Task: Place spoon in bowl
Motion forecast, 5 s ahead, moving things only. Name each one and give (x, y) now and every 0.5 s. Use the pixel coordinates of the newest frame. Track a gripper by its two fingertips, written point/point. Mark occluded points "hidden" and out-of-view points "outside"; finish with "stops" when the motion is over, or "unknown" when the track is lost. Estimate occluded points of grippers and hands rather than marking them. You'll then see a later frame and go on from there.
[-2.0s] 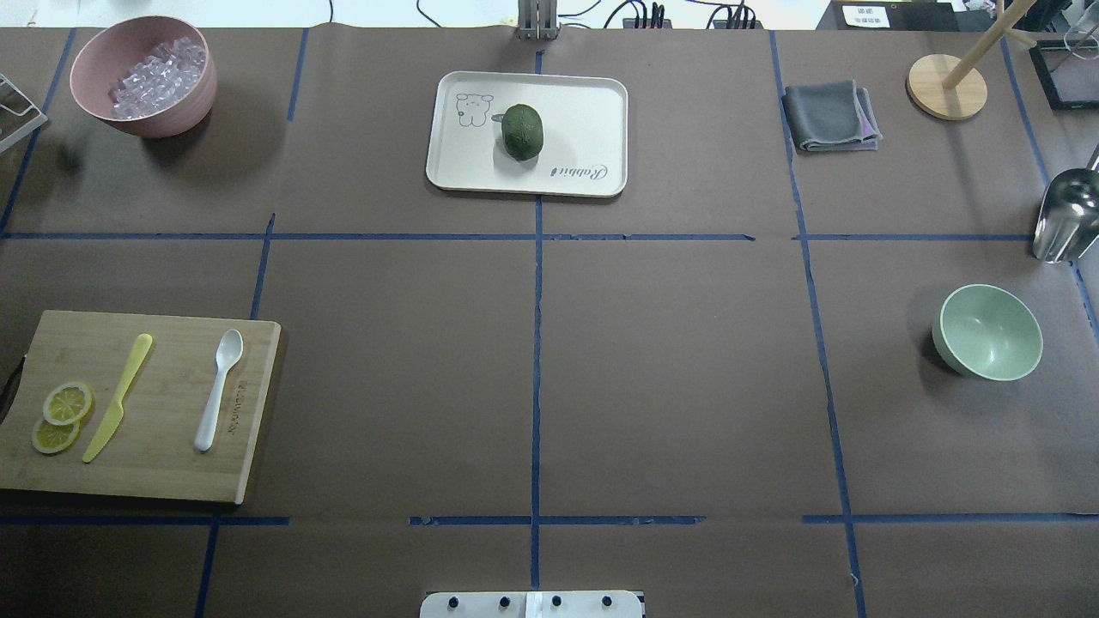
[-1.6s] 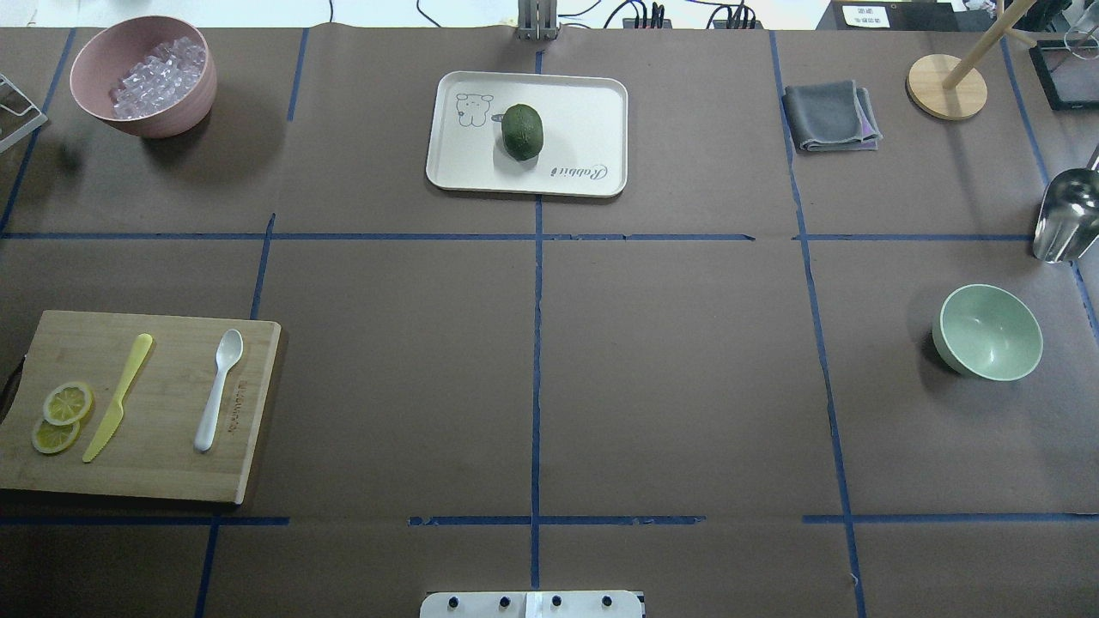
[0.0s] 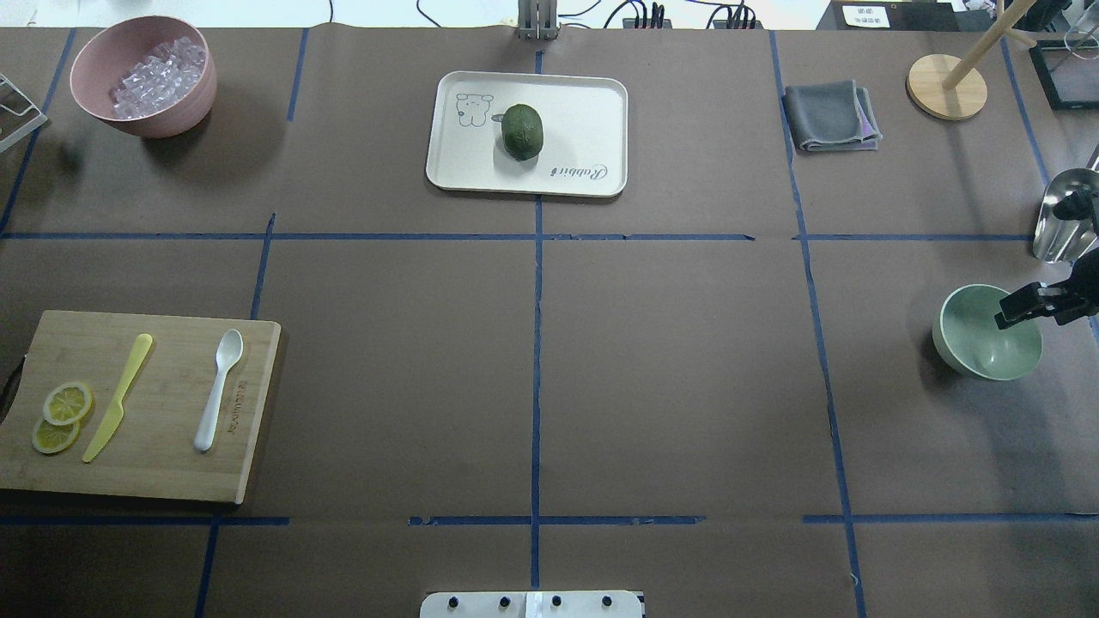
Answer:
light green bowl: (987, 333) (986, 333) (967, 320) (792, 292) (636, 298) (564, 325) (529, 343) stops
robot's right gripper: (1003, 320)/(1059, 316) (1012, 339)/(1036, 337) (1003, 314)/(1006, 314) (860, 276)/(863, 276) (664, 318)/(667, 319) (581, 353)/(584, 354) (564, 356)/(575, 359) (585, 280)/(647, 299) (767, 211)/(838, 214) (1010, 206)/(1079, 192) outside

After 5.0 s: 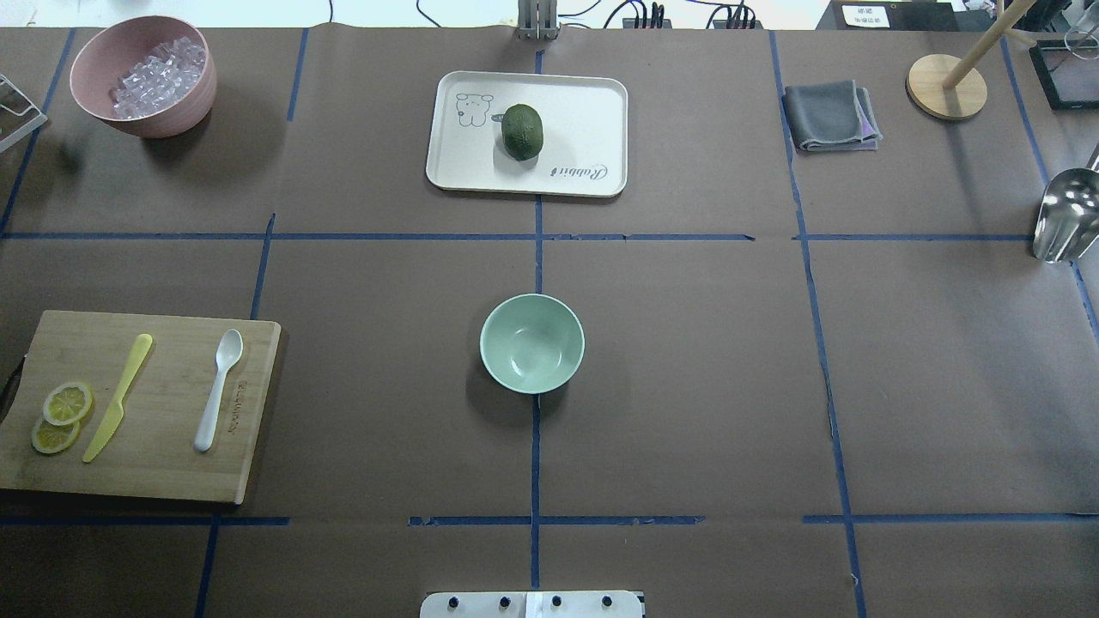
white plastic spoon: (220, 386) (220, 386) (220, 386) (220, 386) (220, 386) (220, 386) (220, 386) (220, 386) (220, 386) (217, 386) (258, 379)
robot's left gripper: outside outside (88, 291)/(149, 303) (166, 336)/(229, 347) (181, 355)/(238, 367) (192, 366)/(234, 375) (200, 375)/(237, 384) (206, 381)/(236, 388) (206, 384)/(236, 391) (214, 387)/(227, 390) (237, 378)/(248, 381)

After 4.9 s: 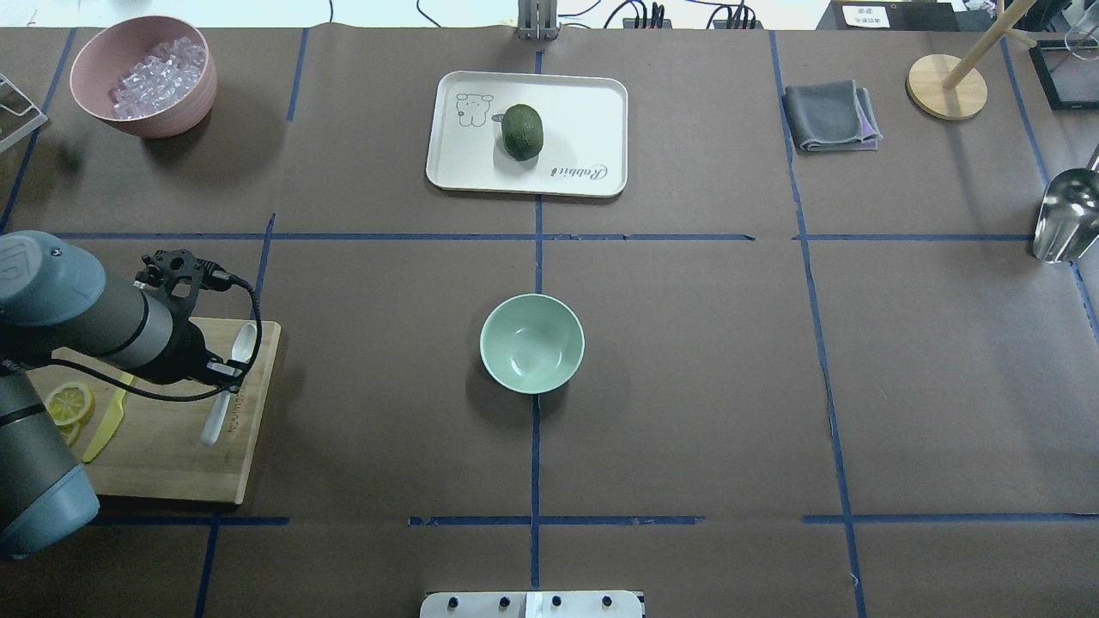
white plastic spoon: (230, 381) (362, 369) (446, 364) (506, 366) (522, 368) stops
robot's left gripper: (225, 383)/(235, 386) (332, 364)/(343, 368) (465, 366)/(476, 371) (530, 357)/(541, 362) (512, 348)/(559, 369) (460, 327)/(521, 350) (263, 259)/(328, 279) (6, 195)/(78, 215) outside outside outside

